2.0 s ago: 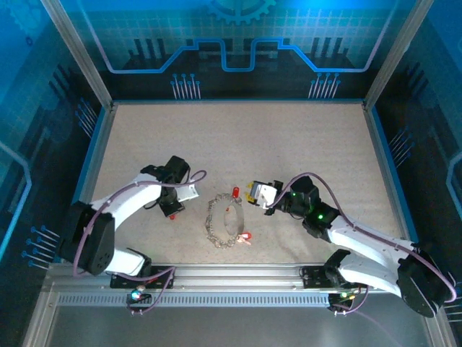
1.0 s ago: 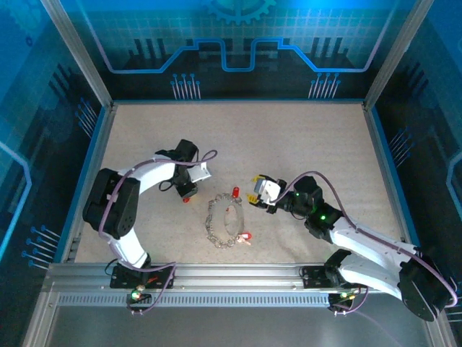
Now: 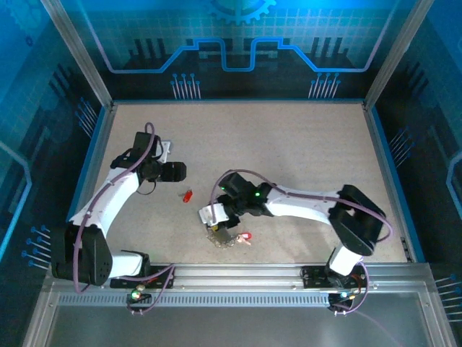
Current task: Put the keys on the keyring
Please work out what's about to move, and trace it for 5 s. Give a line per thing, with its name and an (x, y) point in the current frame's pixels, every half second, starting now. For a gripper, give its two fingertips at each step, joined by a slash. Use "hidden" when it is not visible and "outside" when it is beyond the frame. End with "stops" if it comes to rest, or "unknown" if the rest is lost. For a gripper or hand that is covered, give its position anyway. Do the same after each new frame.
robot's left gripper: (164, 173)/(183, 173) (166, 172)/(184, 170) (167, 176)/(185, 173) (171, 199)/(185, 192) (176, 206)/(188, 198) (175, 205)/(188, 197) (174, 207)/(185, 200) stops
robot's right gripper: (212, 225)/(208, 216) (214, 222)/(208, 214) (211, 219)/(207, 214) (210, 220)/(206, 213) (215, 229)/(210, 221) (210, 227)/(206, 221) (210, 228)/(208, 226) (212, 225)/(210, 222) (214, 227)/(210, 223) stops

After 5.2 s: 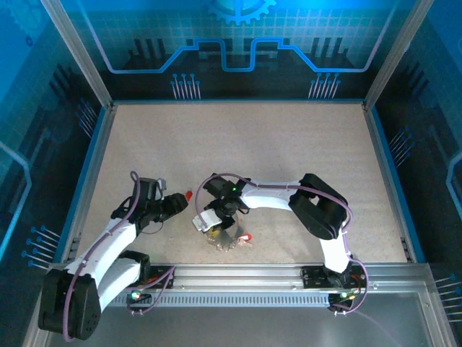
large metal keyring with keys: (224, 222) (231, 222) (232, 212) (234, 208) (239, 215) stops
robot's left gripper: (174, 209)/(185, 202) (185, 193)/(194, 191) (212, 188)/(217, 197) (226, 201)/(227, 211) (229, 202)/(229, 211) (234, 209)/(234, 212) (235, 205)/(235, 211) (232, 202)/(233, 208) (235, 201)/(236, 207) (233, 204)/(233, 212) (234, 205)/(235, 211)
robot's right gripper: (210, 228)/(210, 227) (218, 223)/(218, 223) (231, 201)/(231, 201) (239, 196)/(239, 196) (239, 204)/(239, 204) stops

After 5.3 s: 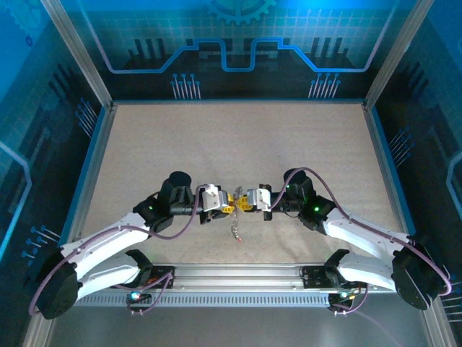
robot's left gripper: (233, 201)/(234, 208) (232, 191)/(234, 200) (235, 182)/(239, 195) (240, 187)/(244, 200) (223, 181)/(227, 195) (230, 196)/(231, 206) (235, 202)/(236, 212) (238, 207)/(238, 208) (238, 207)/(238, 208) (243, 203)/(243, 203) (244, 203)/(244, 203)
robot's right gripper: (238, 204)/(238, 204) (238, 207)/(238, 206) (238, 207)/(238, 207) (240, 207)/(240, 207) (241, 204)/(241, 204) (240, 205)/(240, 205) (240, 205)/(240, 205) (240, 205)/(240, 205) (243, 205)/(244, 195) (247, 208)/(248, 199) (246, 204)/(246, 201)

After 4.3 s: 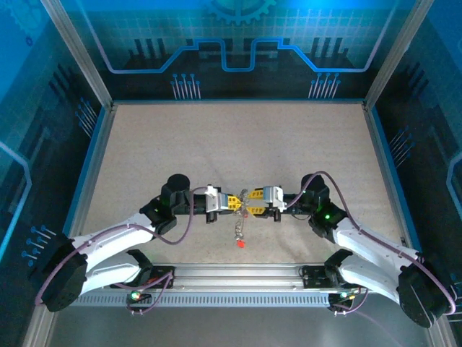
robot's left gripper: (241, 204)/(241, 205) (244, 203)/(244, 203) (243, 202)/(243, 203) (239, 201)/(239, 207) (237, 200)/(237, 209) (238, 199)/(239, 205) (236, 203)/(236, 205) (236, 204)/(236, 204) (238, 203)/(238, 204) (237, 196)/(238, 209) (210, 175)/(221, 191)
robot's right gripper: (247, 207)/(247, 198) (246, 205)/(247, 200) (246, 202)/(246, 201) (245, 203)/(245, 202) (243, 203)/(243, 203) (239, 204)/(239, 203) (238, 203)/(238, 202) (239, 203)/(240, 196) (240, 206)/(240, 201) (242, 203)/(242, 203) (247, 199)/(247, 199)

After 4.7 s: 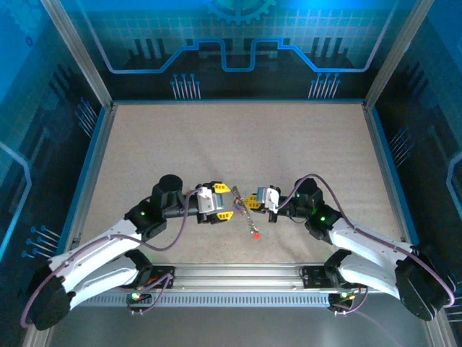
robot's left gripper: (230, 191)/(233, 211) (189, 170)/(203, 176) (179, 189)/(189, 186) (186, 190)/(195, 187) (186, 188)/(192, 186) (190, 190)/(192, 189) (189, 189)/(197, 187) (194, 182)/(202, 181) (188, 191)/(194, 188) stops

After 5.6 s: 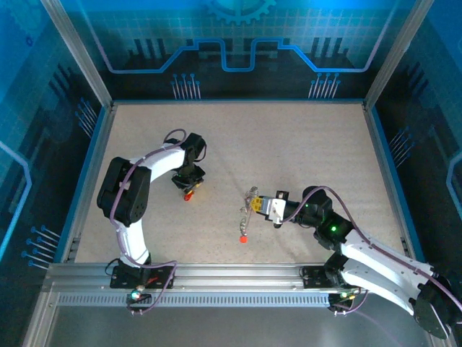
large metal keyring with keys: (248, 213) (248, 213) (248, 213) (248, 213) (248, 213) (248, 213) (248, 213) (248, 214) (247, 215) (244, 219) (243, 222)
key with red tag: (186, 195) (186, 195) (187, 195) (188, 194) (188, 194) (188, 194) (188, 194) hidden hidden (224, 184) (230, 197)
robot's left gripper: (190, 191)/(195, 187) (190, 191)/(194, 188) (191, 191)/(193, 190) (190, 192)/(194, 190) (192, 193)/(195, 191) (195, 192)/(196, 190) (194, 194)/(196, 192) (195, 191)/(195, 191) (208, 175)/(208, 175) (221, 189)/(221, 189) (222, 204)/(222, 204)
robot's right gripper: (252, 202)/(252, 202) (252, 202)/(252, 202) (252, 202)/(252, 202) (252, 202)/(252, 202) (252, 203)/(252, 203) (252, 203)/(252, 203) (252, 203)/(252, 203) (252, 204)/(252, 203) (251, 207)/(251, 206) (249, 210)/(249, 210) (248, 213)/(248, 213)

